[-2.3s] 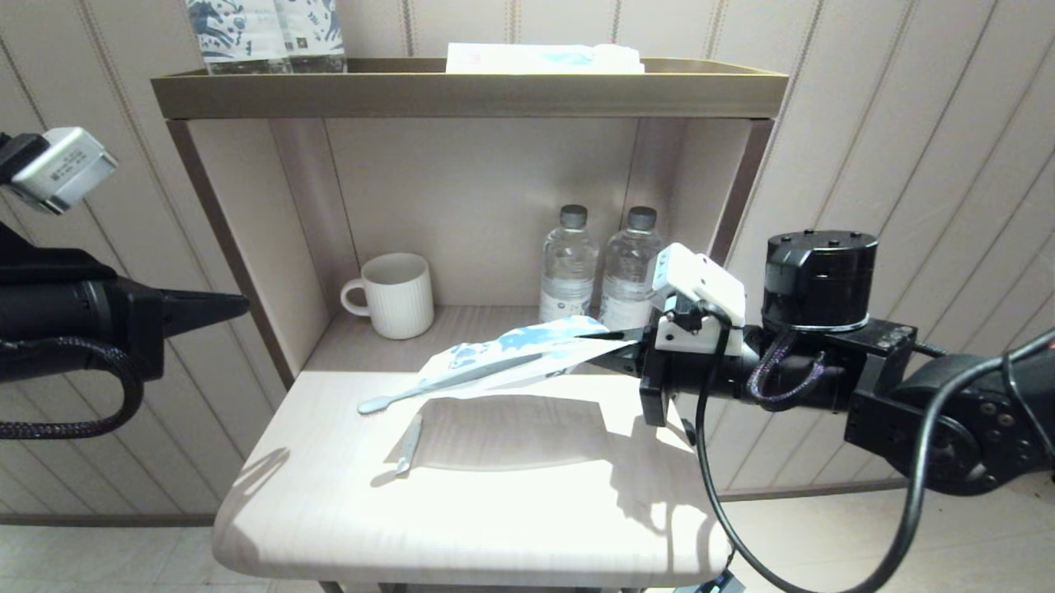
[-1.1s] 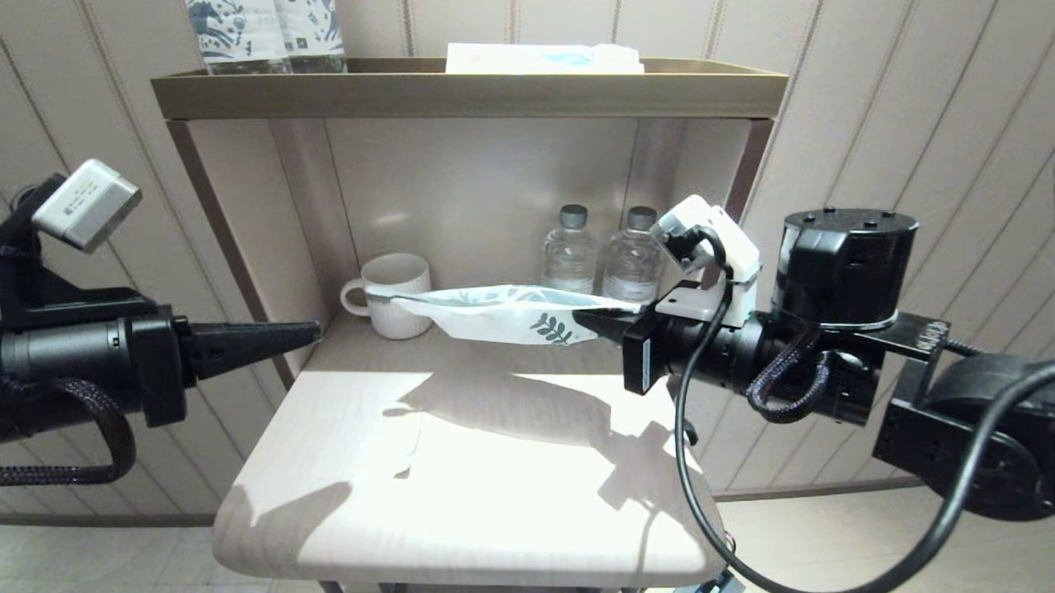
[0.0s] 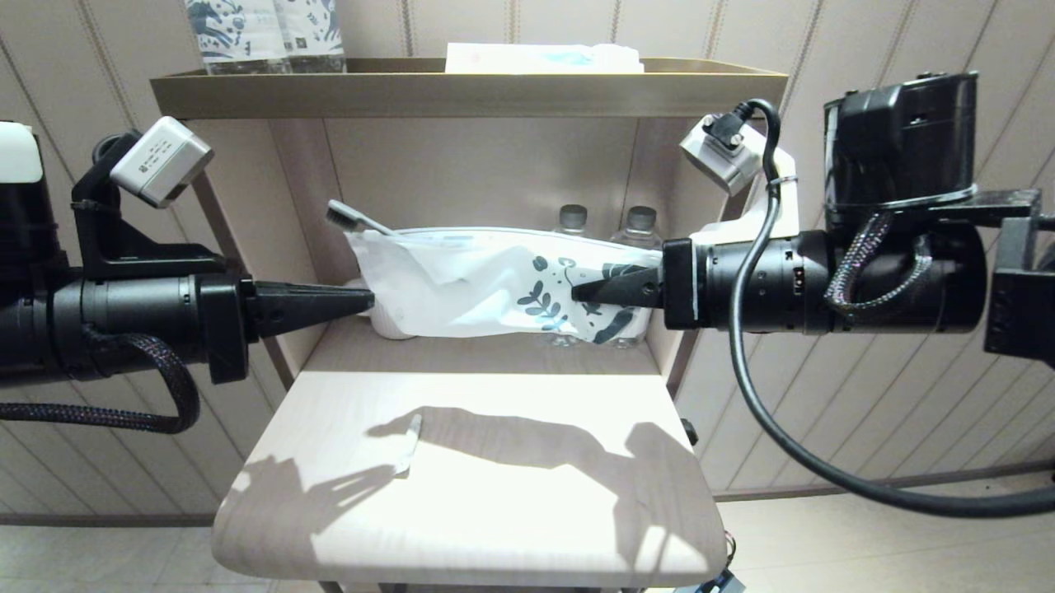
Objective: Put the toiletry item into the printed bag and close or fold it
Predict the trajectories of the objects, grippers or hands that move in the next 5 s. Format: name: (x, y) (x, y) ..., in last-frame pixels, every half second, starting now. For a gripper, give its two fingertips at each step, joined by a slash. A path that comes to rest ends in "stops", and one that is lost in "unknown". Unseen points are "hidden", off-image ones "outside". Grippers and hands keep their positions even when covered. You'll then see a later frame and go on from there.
white leaf-printed zip bag: (501, 285) (516, 276) (527, 283) (537, 297) (529, 345) (519, 377) (503, 403) (490, 423) (485, 418) (498, 402) (512, 398)
grey toothbrush: (453, 270) (464, 257) (486, 263) (512, 279) (491, 321) (464, 346) (437, 368) (419, 385) (416, 377) (433, 363) (451, 363)
robot's left gripper: (366, 295)/(367, 295) (342, 291)/(343, 292) (349, 302)/(349, 303) (365, 306)/(362, 334) (373, 311)/(373, 352) (380, 319)/(380, 364) (383, 325)/(375, 375) (385, 334)/(368, 393) (396, 351)/(373, 411) (422, 346)/(409, 410) (421, 353)/(410, 422)
robot's right gripper: (576, 292)/(578, 292) (598, 282)/(600, 282) (593, 294)/(595, 295) (584, 311)/(585, 311) (587, 352)/(588, 351) (592, 397)/(593, 395) (581, 421)/(582, 418) (567, 451)/(568, 447) (563, 444)/(563, 441) (566, 420)/(566, 417) (568, 419)/(568, 415)

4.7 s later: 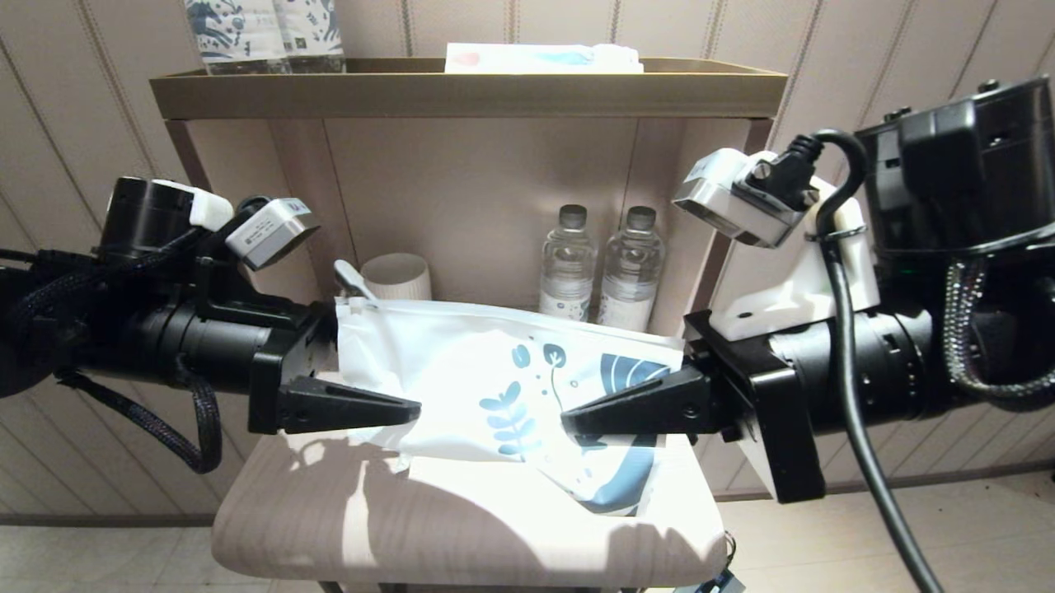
white leaf-printed zip bag: (508, 395) (515, 403) (531, 437) (535, 446) (495, 410) (486, 424) (492, 424) (501, 420) (498, 409) (494, 397) (489, 387)
grey toothbrush: (445, 359) (456, 367) (468, 392) (470, 399) (442, 376) (428, 381) (434, 376) (444, 368) (442, 360) (438, 353) (431, 346)
robot's left gripper: (422, 345)/(415, 407) (423, 352)/(412, 424) (426, 357)/(414, 431) (428, 358)/(415, 430) (420, 344)/(404, 416) (416, 339)/(401, 409) (416, 339)/(402, 406) (415, 348)/(405, 393) (413, 370)/(412, 371) (410, 365)/(410, 366) (400, 358)/(400, 359)
robot's right gripper: (566, 418)/(567, 415) (569, 427)/(569, 423) (580, 462)/(580, 457) (583, 480)/(583, 474) (546, 447)/(546, 442) (547, 463)/(547, 458) (553, 458)/(553, 453) (553, 454)/(553, 449) (553, 454)/(553, 449) (553, 433)/(553, 428) (561, 418)/(562, 414)

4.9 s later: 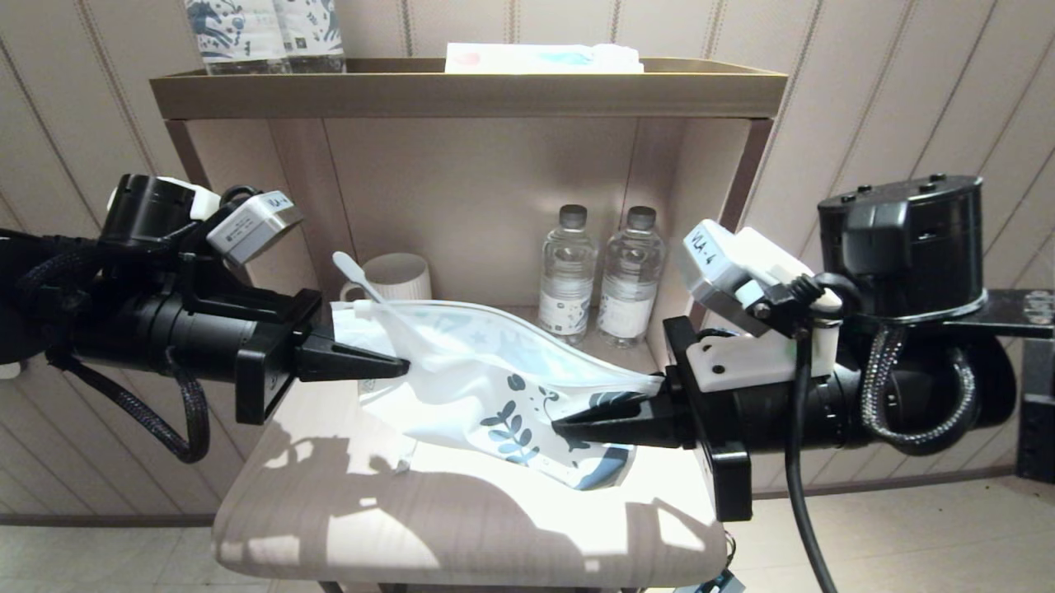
white leaf-printed zip bag: (491, 389) (485, 384) (488, 380) (483, 364) (479, 364) (492, 372) (510, 381) (501, 376) (482, 357) (463, 337) (472, 345)
grey toothbrush: (435, 348) (426, 344) (432, 345) (442, 339) (459, 343) (489, 354) (514, 367) (508, 365) (488, 347) (468, 329) (479, 336)
robot's left gripper: (405, 361)/(405, 363) (397, 355)/(396, 357) (397, 357)/(397, 358) (396, 348)/(396, 349) (391, 344)/(391, 346) (424, 352)/(425, 353) (444, 367)/(445, 368) (449, 372)/(449, 373) (449, 358)/(450, 360) (399, 326)/(400, 328) (412, 332)/(413, 334)
robot's right gripper: (557, 423)/(558, 418) (563, 423)/(563, 419) (559, 433)/(563, 383) (571, 430)/(581, 344) (571, 383)/(594, 297) (453, 299)/(522, 267) (447, 292)/(452, 290) (428, 305)/(432, 303) (433, 297)/(437, 296) (469, 259)/(472, 258) (429, 300)/(432, 299)

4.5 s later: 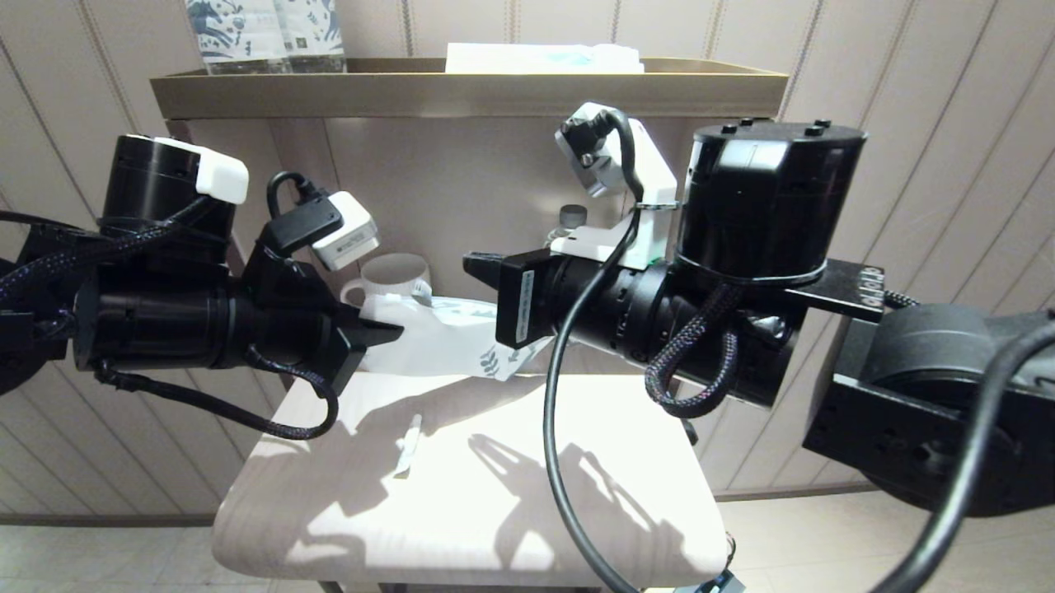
white leaf-printed zip bag: (462, 336) (473, 346) (485, 355) (492, 363) (494, 360) (495, 358) (495, 358) (495, 359) (495, 361) (495, 360) (500, 353)
grey toothbrush: (467, 328) (480, 337) (493, 346) (500, 353) (508, 350) (509, 348) (513, 348) (516, 348) (516, 351) (517, 351) (524, 345)
robot's left gripper: (396, 325)/(398, 327) (413, 333)/(414, 335) (427, 346)/(428, 348) (433, 354)/(434, 356) (434, 352)/(435, 354) (434, 349)/(435, 351) (435, 344)/(437, 346) (435, 350)/(436, 352) (434, 348)/(435, 350) (434, 348)/(435, 350) (440, 337)/(441, 339)
robot's right gripper: (469, 259)/(472, 259) (426, 301)/(429, 300) (418, 304)/(421, 303) (420, 296)/(423, 295) (435, 293)/(438, 292) (440, 286)/(444, 285) (437, 287)/(440, 286) (449, 276)/(452, 275) (441, 299)/(445, 298) (450, 287)/(453, 286) (483, 243)/(486, 243)

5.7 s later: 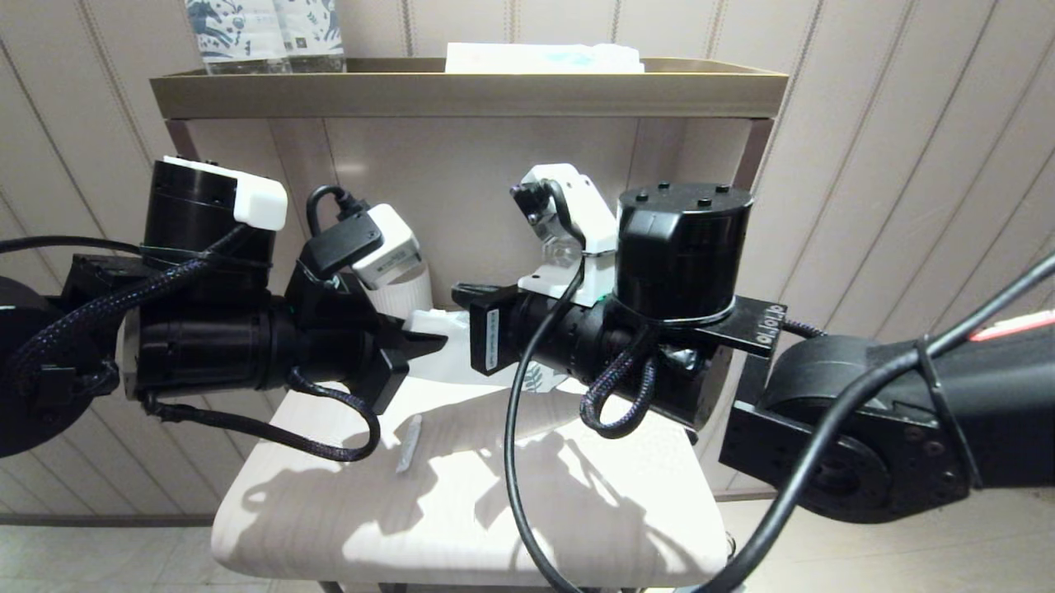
white leaf-printed zip bag: (501, 349) (501, 350) (501, 350) (504, 345) (485, 343) (435, 309) (431, 311) (430, 317) (429, 318) (433, 293) (432, 283)
robot's left gripper: (441, 335)/(442, 337) (440, 336)/(441, 338) (441, 334)/(442, 336) (443, 329)/(444, 331) (419, 327)/(420, 328) (367, 297)/(369, 299) (372, 302)/(373, 304) (361, 302)/(363, 303) (377, 308)/(378, 309) (385, 284)/(387, 285) (384, 276)/(386, 277)
robot's right gripper: (455, 290)/(459, 289) (448, 308)/(450, 307) (465, 278)/(467, 277) (487, 248)/(490, 247) (515, 285)/(517, 284) (560, 338)/(563, 337) (532, 361)/(581, 341) (504, 394)/(567, 364) (497, 383)/(566, 349) (493, 384)/(564, 348) (433, 415)/(510, 364)

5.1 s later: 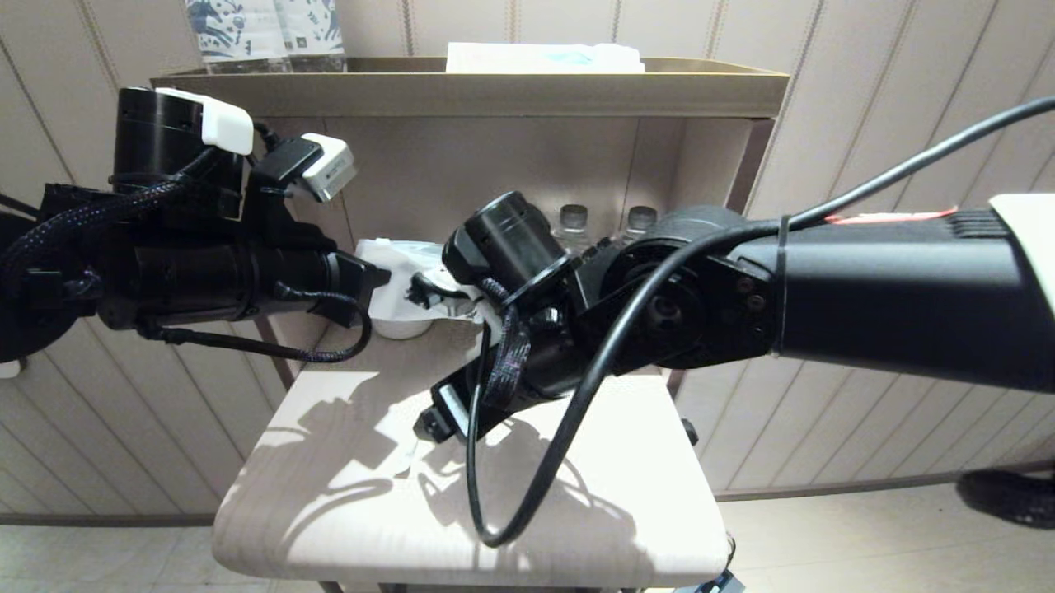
white leaf-printed zip bag: (432, 282) (436, 286) (439, 290) (442, 293) (443, 294) (443, 295) (443, 295) (438, 296) (442, 300) (449, 314) (468, 334)
small white toothpaste tube: (407, 446) hidden hidden hidden hidden hidden hidden hidden hidden (572, 326) (579, 310)
robot's left gripper: (383, 273)/(385, 274) (385, 276)/(387, 277) (388, 281)/(390, 282) (392, 284)/(394, 285) (395, 285)/(396, 286) (395, 284)/(396, 285) (394, 286)/(396, 287) (397, 277)/(399, 278) (408, 295)/(410, 296) (423, 320)/(424, 321) (435, 343)/(436, 344)
robot's right gripper: (418, 430)/(497, 374) (385, 458)/(461, 395) (384, 457)/(456, 397) (386, 462)/(456, 400) (384, 466)/(455, 402) (402, 450)/(440, 414) (420, 430)/(423, 427) (448, 388)/(451, 385) (531, 388)/(535, 386) (579, 327)/(582, 325) (579, 312)/(582, 310)

